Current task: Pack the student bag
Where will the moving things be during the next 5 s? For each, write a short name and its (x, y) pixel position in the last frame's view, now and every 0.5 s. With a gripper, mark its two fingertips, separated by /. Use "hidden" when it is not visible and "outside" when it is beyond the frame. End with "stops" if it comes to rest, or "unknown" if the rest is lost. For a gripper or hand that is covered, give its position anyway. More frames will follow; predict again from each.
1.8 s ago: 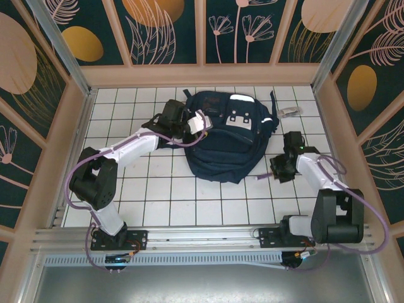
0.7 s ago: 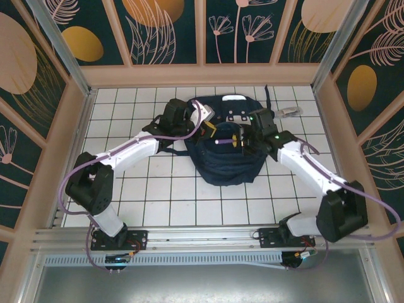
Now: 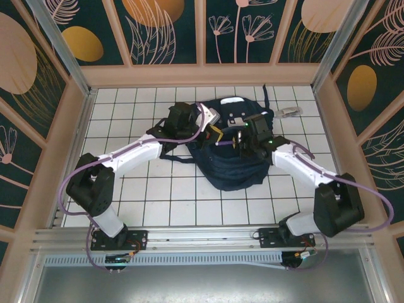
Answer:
navy backpack: (230, 141) (230, 141) (229, 141) (223, 140) (193, 141) stops
clear plastic case: (289, 112) (289, 112) (289, 112) (289, 112) (289, 112) (289, 112) (289, 112) (287, 112) (284, 117) (280, 125) (242, 134)
left gripper: (217, 143)/(215, 142) (217, 147)/(214, 146) (216, 151)/(214, 150) (211, 160)/(208, 158) (200, 155)/(198, 154) (197, 149)/(194, 148) (196, 150)/(194, 150) (196, 151)/(193, 151) (197, 151)/(194, 150) (198, 150)/(196, 150) (200, 148)/(197, 147)
right gripper: (234, 140)/(234, 145) (247, 138)/(253, 150) (261, 137)/(271, 156) (257, 140)/(268, 153) (229, 124)/(235, 130) (276, 106)/(286, 121) (281, 103)/(290, 118) (282, 106)/(289, 117) (278, 114)/(285, 121) (273, 122)/(281, 129) (236, 128)/(245, 136)

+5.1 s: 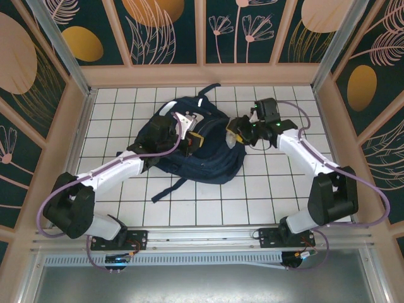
navy backpack: (193, 141) (194, 140) (194, 140) (201, 142) (205, 143) (204, 141) (204, 139) (206, 138) stops
clear plastic case: (232, 136) (210, 140) (206, 138) hidden hidden hidden hidden hidden hidden hidden hidden
left gripper: (200, 147)/(198, 146) (201, 145)/(198, 144) (203, 150)/(200, 149) (215, 165)/(206, 163) (208, 170)/(200, 165) (198, 168)/(195, 164) (196, 165)/(194, 162) (195, 161)/(193, 159) (197, 163)/(194, 156) (202, 166)/(198, 150) (200, 161)/(195, 145)
right gripper: (227, 129)/(237, 137) (210, 125)/(221, 143) (247, 117)/(257, 138) (271, 125)/(283, 144) (248, 140)/(260, 150) (237, 142)/(249, 149) (236, 138)/(248, 146) (234, 138)/(246, 144) (230, 140)/(240, 144) (227, 136)/(239, 141) (227, 136)/(239, 141)

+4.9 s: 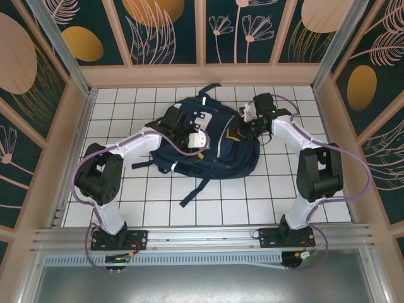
navy backpack: (208, 139) (208, 139) (209, 138) (206, 136) (206, 136) (206, 136) (204, 137) (201, 137) (194, 133) (198, 129) (196, 129)
left gripper: (199, 161)/(195, 144) (200, 163)/(195, 147) (196, 160)/(194, 155) (203, 150)/(200, 149) (205, 147)/(203, 146) (206, 146)/(204, 144) (203, 146)/(201, 143) (198, 148)/(195, 141) (183, 140)/(178, 132) (185, 125)/(170, 109) (190, 132)/(181, 119)
right gripper: (227, 136)/(239, 141) (227, 136)/(239, 141) (230, 138)/(240, 144) (233, 147)/(239, 152) (228, 149)/(233, 153) (221, 148)/(224, 151) (224, 147)/(226, 149) (233, 144)/(236, 147) (216, 147)/(221, 151) (198, 149)/(205, 152) (192, 150)/(199, 153)

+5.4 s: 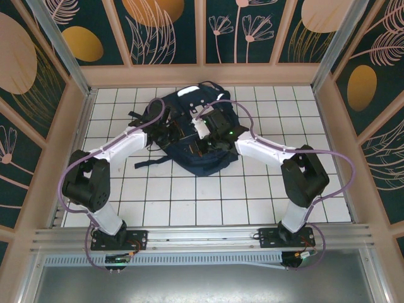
navy backpack: (194, 129) (187, 129) (184, 130) (181, 130) (179, 130) (182, 127) (177, 129) (176, 131) (176, 132) (176, 130) (193, 136)
left gripper: (183, 137)/(179, 129) (169, 136)/(167, 134) (162, 138)/(159, 137) (154, 141)/(152, 140) (153, 141)/(150, 140) (158, 137)/(155, 136) (164, 124)/(155, 114) (158, 142)/(152, 136) (154, 151)/(150, 149) (157, 144)/(154, 143) (182, 149)/(177, 138)
right gripper: (192, 151)/(199, 155) (207, 151)/(211, 156) (193, 153)/(199, 158) (180, 155)/(187, 160) (179, 158)/(187, 163) (203, 146)/(209, 151) (184, 152)/(192, 157) (180, 155)/(189, 159) (179, 157)/(189, 161) (189, 148)/(198, 151) (220, 128)/(228, 132)

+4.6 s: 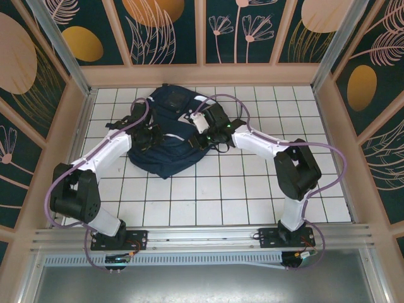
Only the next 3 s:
navy backpack: (176, 129) (198, 138) (212, 145) (226, 151) stops
left gripper: (158, 143)/(155, 141) (187, 150)/(183, 138) (167, 138)/(148, 133) (147, 126)/(113, 128) (134, 139)/(101, 146) stops
right gripper: (191, 146)/(199, 149) (228, 124)/(235, 128) (253, 126)/(268, 128) (279, 128)/(300, 128) (273, 138)/(293, 138) stops

